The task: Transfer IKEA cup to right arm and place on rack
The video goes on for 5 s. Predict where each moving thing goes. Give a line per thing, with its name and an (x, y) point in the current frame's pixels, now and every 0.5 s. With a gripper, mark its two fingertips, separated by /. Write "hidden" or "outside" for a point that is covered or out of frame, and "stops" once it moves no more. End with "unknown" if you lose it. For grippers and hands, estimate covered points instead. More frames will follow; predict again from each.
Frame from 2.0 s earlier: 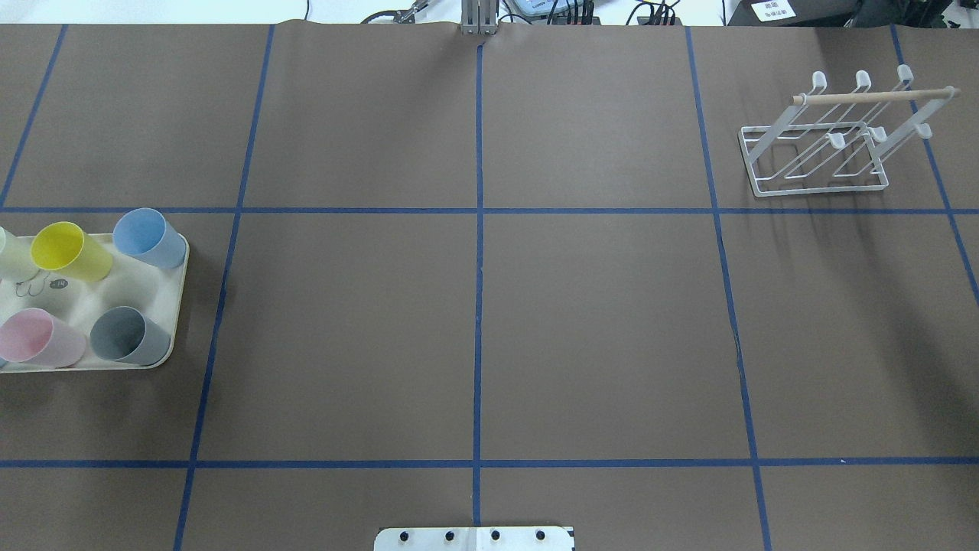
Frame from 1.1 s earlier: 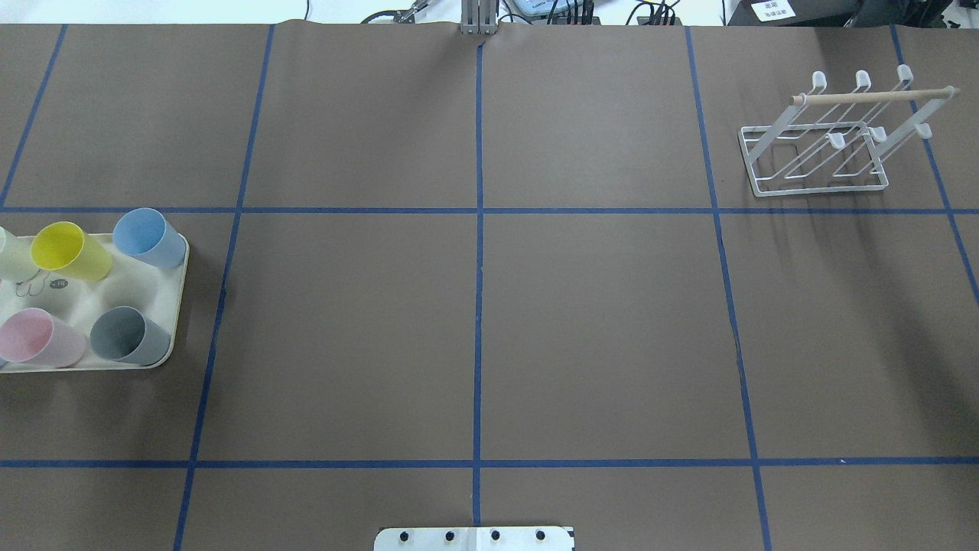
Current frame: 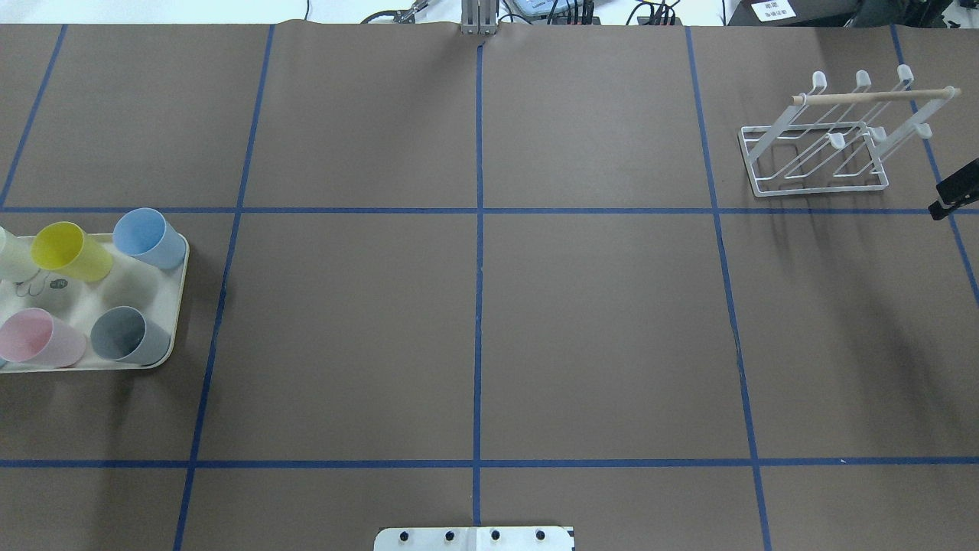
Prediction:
light blue cup: hidden hidden hidden hidden hidden (3, 191) (93, 179) (253, 170) (421, 172) (485, 162) (493, 160)
robot's left gripper: outside outside outside outside outside outside (39, 185)/(41, 184) (260, 200)/(262, 199) (403, 200)/(404, 198) (477, 201)/(477, 198) (480, 199)/(480, 196)
robot's right gripper: (934, 215)/outside (925, 217)/outside (917, 214)/(975, 208) (914, 213)/(972, 206) (884, 199)/(941, 191) (786, 198)/(841, 199) (695, 171)/(744, 193) (634, 152)/(672, 189) (601, 137)/(622, 188) (573, 112)/(571, 178) (545, 124)/(541, 191)

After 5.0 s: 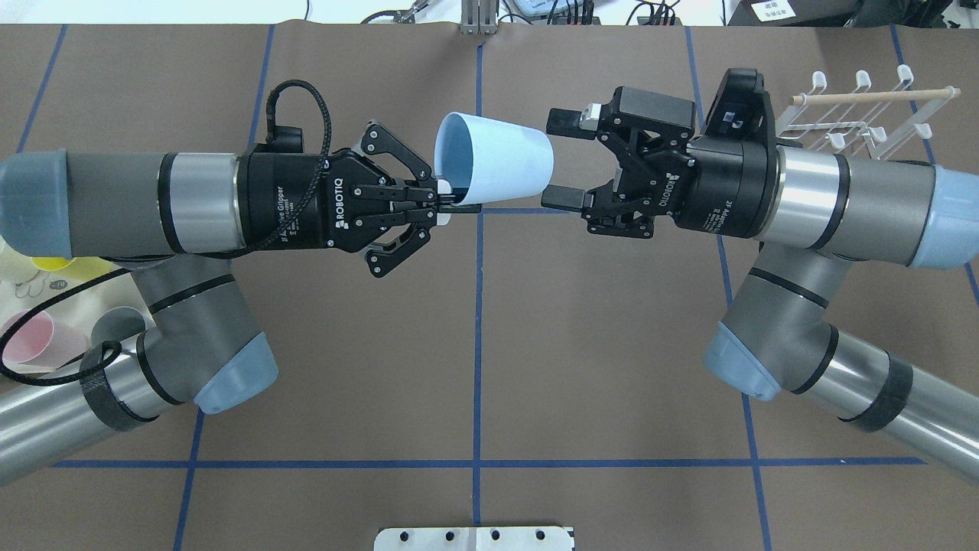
light blue cup: (493, 159) (499, 163) (505, 173) (506, 175) (505, 173) (506, 172) (565, 140) (692, 101) (800, 114) (860, 135) (872, 141)
robot's left gripper: (481, 201)/(481, 197) (486, 204)/(486, 201) (494, 219)/(494, 216) (493, 219)/(493, 215) (490, 217)/(490, 212) (462, 231)/(457, 154) (363, 199)/(350, 108) (251, 184)/(263, 121) (192, 159)/(217, 103) stops
robot's right gripper: (547, 122)/(542, 190) (529, 126)/(525, 194) (525, 124)/(522, 193) (522, 128)/(519, 189) (517, 131)/(515, 184) (522, 130)/(519, 180) (576, 104)/(575, 147) (693, 69)/(713, 94) (801, 86)/(835, 93) (850, 113)/(892, 110) (858, 119)/(901, 115)

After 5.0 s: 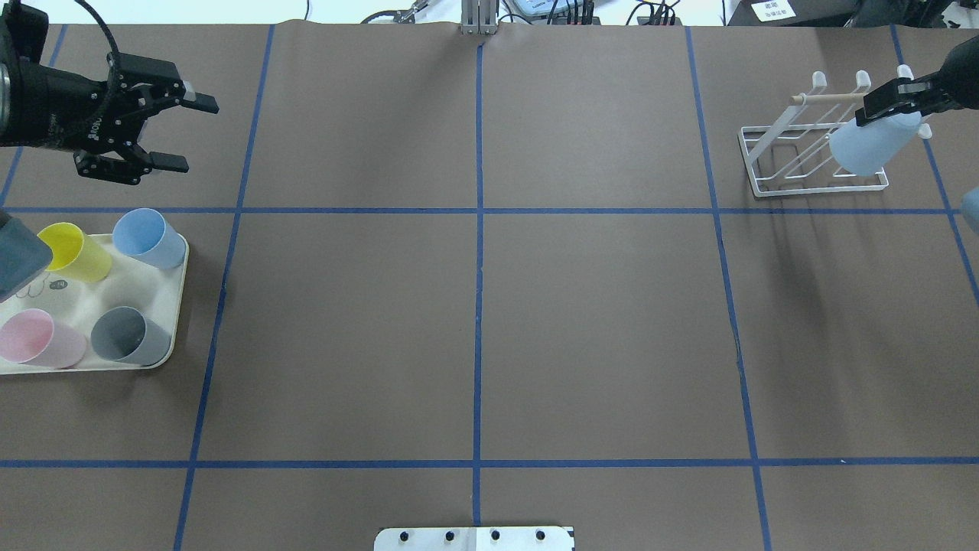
light blue cup: (873, 141) (860, 140) (852, 146) (836, 153) (823, 158) stops
pink cup: (41, 338) (41, 338) (41, 338) (41, 338) (41, 338) (41, 338) (41, 338) (41, 338) (41, 338) (40, 336) (22, 316)
robot's left gripper: (189, 162)/(216, 108) (188, 162)/(215, 108) (188, 161)/(215, 107) (160, 182)/(189, 136) (81, 240)/(119, 215) (11, 280)/(56, 268) outside/(18, 307) outside/(21, 329) outside/(29, 341) (16, 343)/(20, 342) outside
robot's right gripper: (859, 119)/(902, 114) (846, 118)/(889, 113) (837, 125)/(879, 118) (821, 129)/(878, 119) (823, 132)/(883, 123) (825, 144)/(883, 138) (814, 150)/(872, 146) (808, 153)/(866, 148) (805, 154)/(863, 150) (803, 152)/(860, 148) (796, 150)/(854, 146)

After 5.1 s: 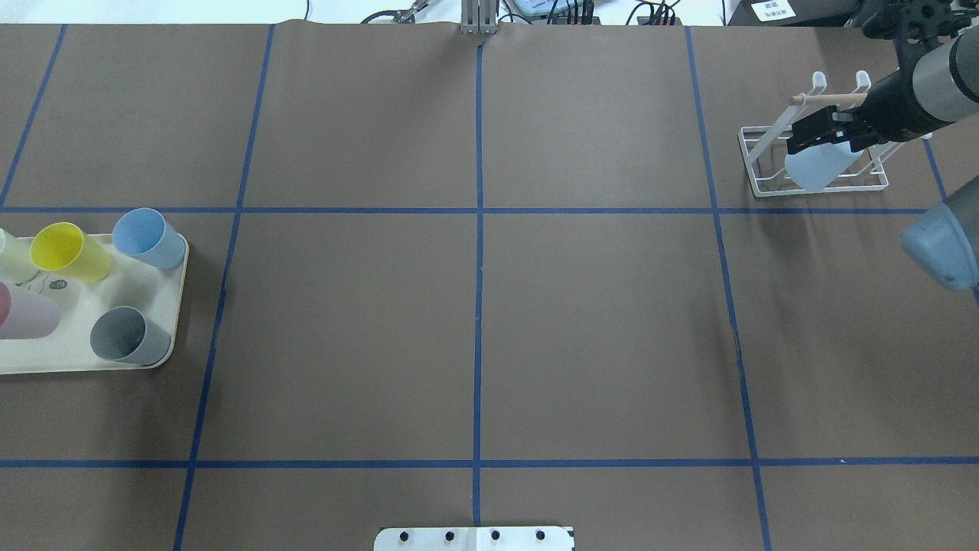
pink cup: (17, 311) (56, 256) (181, 147) (324, 149) (440, 156) (484, 151) (515, 155) (522, 162) (529, 168) (526, 170) (520, 170)
robot's left gripper: outside (17, 266)/(19, 265) (156, 170)/(157, 168) (313, 148)/(314, 146) (415, 194)/(415, 191) (456, 186)/(457, 183) (493, 204)/(493, 201) (501, 215)/(501, 212) (503, 215)/(503, 212) (505, 212)/(505, 205) (494, 241)/(501, 166)
robot's right gripper: (790, 148)/(848, 146) (743, 134)/(800, 144) (664, 107)/(708, 141) (630, 115)/(655, 161) (607, 130)/(609, 181) (571, 148)/(565, 200) (550, 135)/(543, 191) (551, 125)/(543, 182) (546, 125)/(539, 176) (542, 127)/(536, 170) (541, 128)/(535, 168)

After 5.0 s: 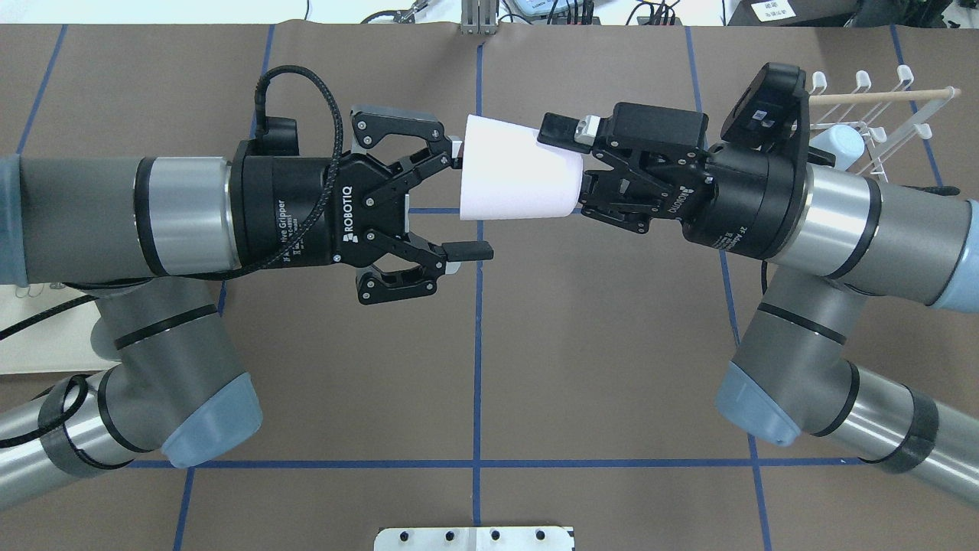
pink cup: (520, 170) (520, 169) (523, 163) (548, 151) (617, 138) (730, 132) (843, 127) (932, 122) (927, 118) (923, 115) (914, 120)
robot's left gripper: (495, 238)/(502, 170) (485, 241)/(492, 154) (459, 226)/(465, 143) (396, 183)/(396, 102) (311, 146)/(327, 77) (227, 133)/(266, 83) (153, 142)/(210, 114) (140, 150)/(199, 125) stops
robot's right gripper: (540, 128)/(535, 168) (542, 126)/(536, 166) (546, 121)/(540, 162) (562, 110)/(555, 151) (620, 106)/(627, 135) (747, 94)/(767, 111) (882, 86)/(915, 97) (933, 97)/(973, 97) (930, 89)/(971, 87) (911, 88)/(951, 86) (897, 98)/(936, 96)

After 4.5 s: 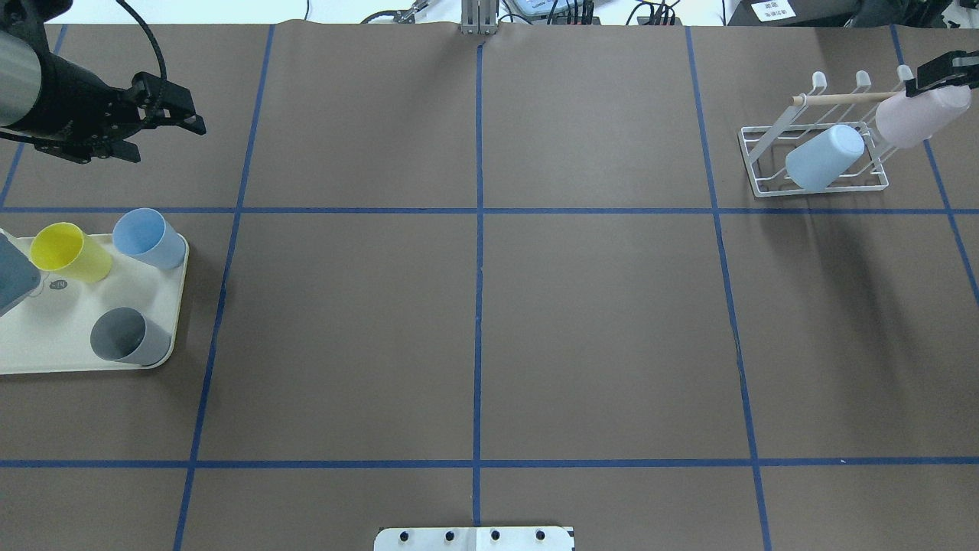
pink cup: (922, 115) (914, 120) (905, 126) (894, 134) (882, 144) (871, 150) (864, 155) stops
robot's left gripper: (139, 152)/(199, 127) (140, 152)/(200, 127) (140, 151)/(201, 126) (141, 150)/(202, 125) (139, 152)/(200, 126) (118, 172)/(180, 149) (48, 232)/(121, 219) (49, 290)/(124, 286) (52, 310)/(120, 311) (69, 334)/(126, 334) (91, 346)/(123, 346)
robot's right gripper: (910, 89)/(950, 86) (897, 98)/(936, 96) (891, 102)/(931, 100) (885, 109)/(924, 106) (868, 121)/(907, 117) (855, 123)/(912, 116) (837, 125)/(892, 123) (827, 123)/(881, 124) (819, 128)/(874, 129) (808, 137)/(863, 136) (804, 142)/(859, 141)

